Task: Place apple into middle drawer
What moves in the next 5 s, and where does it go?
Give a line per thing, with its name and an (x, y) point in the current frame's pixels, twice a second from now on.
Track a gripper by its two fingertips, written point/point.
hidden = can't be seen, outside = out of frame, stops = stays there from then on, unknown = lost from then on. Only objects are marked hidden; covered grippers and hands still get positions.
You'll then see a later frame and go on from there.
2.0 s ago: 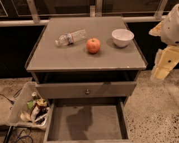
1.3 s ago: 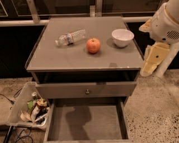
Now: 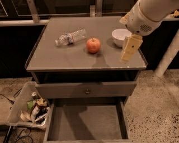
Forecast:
robot gripper: (123, 62)/(120, 22) (113, 61)/(108, 24) (109, 60)/(104, 26) (106, 58)/(101, 26) (102, 54)/(96, 26) (98, 55)/(94, 29) (96, 58)/(94, 34) (95, 57)/(93, 36) (94, 54)/(91, 42) stops

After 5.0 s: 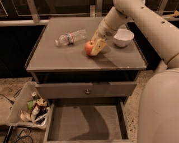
red apple: (92, 49) (94, 45) (99, 49) (106, 60) (106, 76) (104, 89) (104, 93) (104, 103) (102, 109) (99, 114) (98, 116)
robot gripper: (93, 54)/(91, 42) (96, 52)/(93, 38) (102, 58)/(98, 40) (108, 70)/(104, 49) (107, 87)/(105, 66) (104, 99)/(103, 79) (104, 103)/(103, 83) (103, 112)/(104, 94) (101, 118)/(102, 101) (98, 122)/(101, 106) (96, 124)/(100, 109)

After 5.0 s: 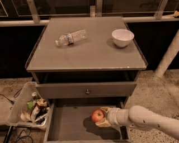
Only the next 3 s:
red apple: (98, 116) (98, 116) (96, 116) (95, 117) stops
robot gripper: (96, 124)/(100, 109) (96, 124)/(100, 109) (94, 124)/(98, 110) (93, 124)/(97, 110) stops

